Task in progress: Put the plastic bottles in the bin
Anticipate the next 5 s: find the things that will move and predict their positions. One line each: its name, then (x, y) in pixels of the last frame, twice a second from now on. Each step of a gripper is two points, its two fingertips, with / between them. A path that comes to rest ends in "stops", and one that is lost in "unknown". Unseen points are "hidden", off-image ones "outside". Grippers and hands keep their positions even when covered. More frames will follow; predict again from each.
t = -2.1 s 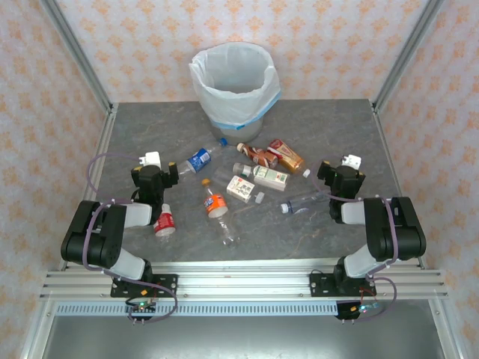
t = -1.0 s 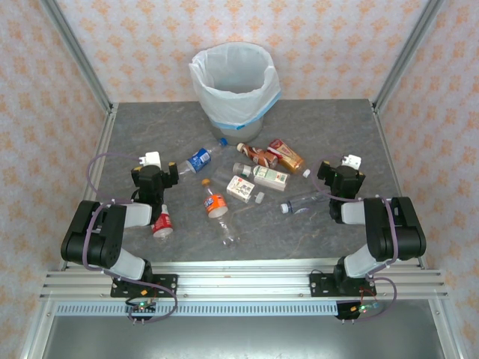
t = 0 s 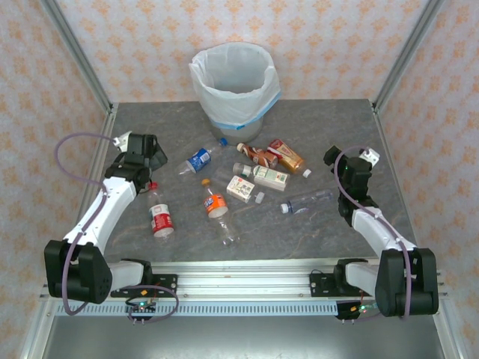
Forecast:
clear bottle with red cap and label: (160, 214) (165, 214) (164, 214) (163, 215) (160, 215) (168, 192) (176, 133) (193, 79) (215, 49) (225, 64) (228, 68)
robot's left gripper: (128, 167)/(154, 153) (151, 214)/(173, 198) (158, 229)/(182, 215) (159, 229)/(179, 216) (160, 228)/(175, 219) (168, 203)/(181, 195) (176, 158)/(188, 150) (196, 83)/(207, 76) (218, 59)/(230, 55) (223, 76)/(236, 73) (223, 82)/(238, 78)
robot's right gripper: (337, 149)/(357, 164) (334, 152)/(353, 168) (322, 155)/(342, 167) (302, 155)/(322, 162) (300, 153)/(319, 160) (307, 148)/(327, 156) (313, 149)/(333, 158) (314, 152)/(334, 161) stops

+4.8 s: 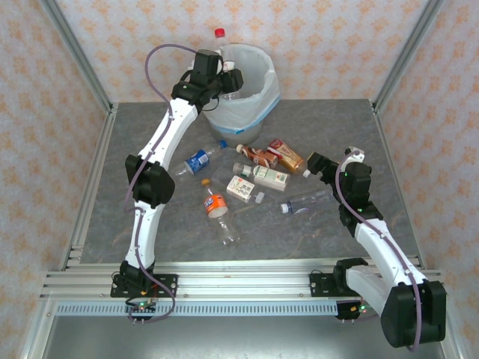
clear bottle with red cap and label: (228, 68) hidden hidden (228, 105) stops
clear bottle with white cap: (307, 202) (307, 202) (307, 202) (307, 202) (307, 202) (307, 202) (305, 201) (306, 201) (309, 198) (305, 188) (286, 162)
robot's left gripper: (223, 81)/(238, 78) (222, 83)/(241, 78) (222, 79)/(244, 73) (205, 83)/(230, 76) (155, 120)/(182, 108) (143, 143)/(169, 126) (139, 147)/(164, 130) (140, 149)/(164, 132) (144, 149)/(169, 133) (150, 151)/(174, 135) (150, 151)/(174, 135)
robot's right gripper: (315, 154)/(337, 164) (316, 155)/(337, 164) (321, 167)/(341, 180) (323, 181)/(344, 197) (323, 188)/(338, 207) (319, 185)/(326, 205) (317, 192)/(323, 211) (319, 192)/(324, 207) (325, 186)/(330, 198) (322, 172)/(327, 181) (302, 143)/(307, 150)

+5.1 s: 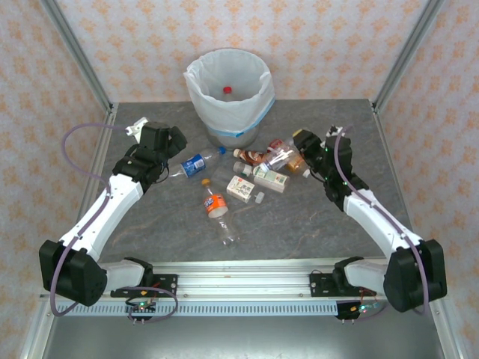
clear bottle with white cap: (281, 156) (266, 120) (251, 83) hidden hidden hidden hidden hidden hidden hidden hidden
robot's left gripper: (150, 151)/(174, 135) (149, 154)/(173, 138) (148, 156)/(172, 140) (146, 158)/(171, 142) (145, 160)/(169, 144) (146, 162)/(170, 146) (150, 166)/(175, 151) (160, 164)/(185, 155) (165, 159)/(191, 157) (164, 159)/(190, 161) (167, 160)/(192, 167)
robot's right gripper: (298, 134)/(303, 141) (284, 85)/(289, 92) (262, 50)/(269, 57) (235, 64)/(248, 65) (237, 80)/(255, 76) (227, 87)/(249, 80) (227, 91)/(249, 82) (232, 80)/(259, 69) (238, 97)/(264, 87) (251, 117)/(278, 107) (256, 133)/(281, 126)

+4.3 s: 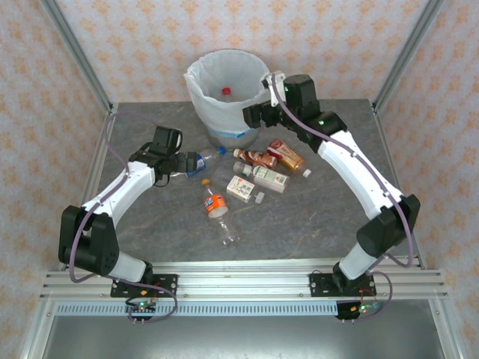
clear bottle with blue cap and label: (195, 165) (195, 164) (195, 163) (195, 163) (191, 163) (187, 161) (183, 154) (176, 135) (170, 106) (176, 77) (199, 54)
robot's left gripper: (163, 159)/(190, 160) (166, 159)/(192, 164) (172, 161)/(195, 171) (178, 164)/(197, 175) (177, 171)/(192, 178) (176, 170)/(188, 175) (172, 169)/(185, 172) (170, 155)/(183, 155) (164, 135)/(177, 132) (177, 99)/(191, 95) (197, 73)/(211, 70)
robot's right gripper: (247, 110)/(273, 100) (253, 131)/(278, 123) (259, 132)/(285, 128) (264, 128)/(290, 125) (263, 128)/(290, 126) (264, 129)/(291, 127) (269, 132)/(295, 132) (276, 131)/(302, 136) (280, 134)/(307, 139) (282, 133)/(309, 138) (287, 134)/(314, 141)

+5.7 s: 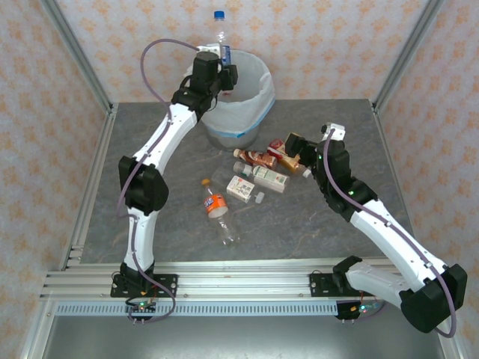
clear bottle with blue cap and label: (223, 53) (229, 85) (232, 95) stops
robot's left gripper: (216, 70)/(230, 69) (214, 75)/(235, 73) (216, 73)/(240, 70) (221, 76)/(246, 72) (219, 81)/(243, 75) (186, 111)/(211, 101) (151, 137)/(174, 121) (141, 146)/(165, 128) (137, 151)/(161, 133) stops
robot's right gripper: (295, 135)/(322, 143) (295, 137)/(322, 144) (294, 141)/(322, 148) (291, 146)/(318, 153) (288, 155)/(315, 160) (294, 161)/(319, 166) (295, 169)/(320, 169) (288, 161)/(312, 159) (283, 165)/(304, 159) (284, 167)/(301, 157) (286, 166)/(299, 158)

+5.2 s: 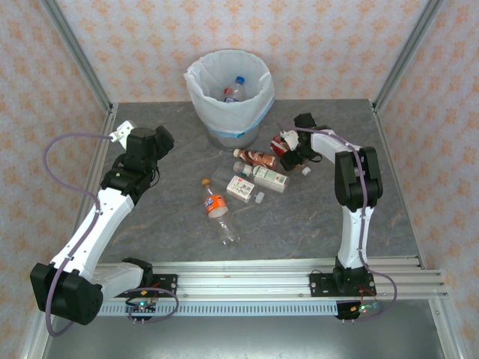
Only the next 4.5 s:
amber bottle with red and gold label: (289, 153) (295, 158) (301, 155) (303, 151) (303, 138) (296, 109) (282, 83) (263, 65) (245, 46) (238, 56)
robot's left gripper: (137, 152)/(160, 133) (137, 152)/(160, 133) (138, 152)/(161, 134) (139, 153)/(162, 135) (141, 153)/(164, 135) (141, 154)/(165, 137) (141, 156)/(165, 140) (140, 156)/(165, 140) (140, 158)/(165, 143) (140, 160)/(165, 145)
robot's right gripper: (287, 166)/(299, 158) (293, 170)/(305, 163) (298, 167)/(311, 160) (298, 161)/(313, 156) (296, 147)/(312, 143) (285, 118)/(302, 115) (269, 89)/(286, 85) (253, 72)/(268, 70) (229, 57)/(244, 54) (226, 66)/(241, 62)

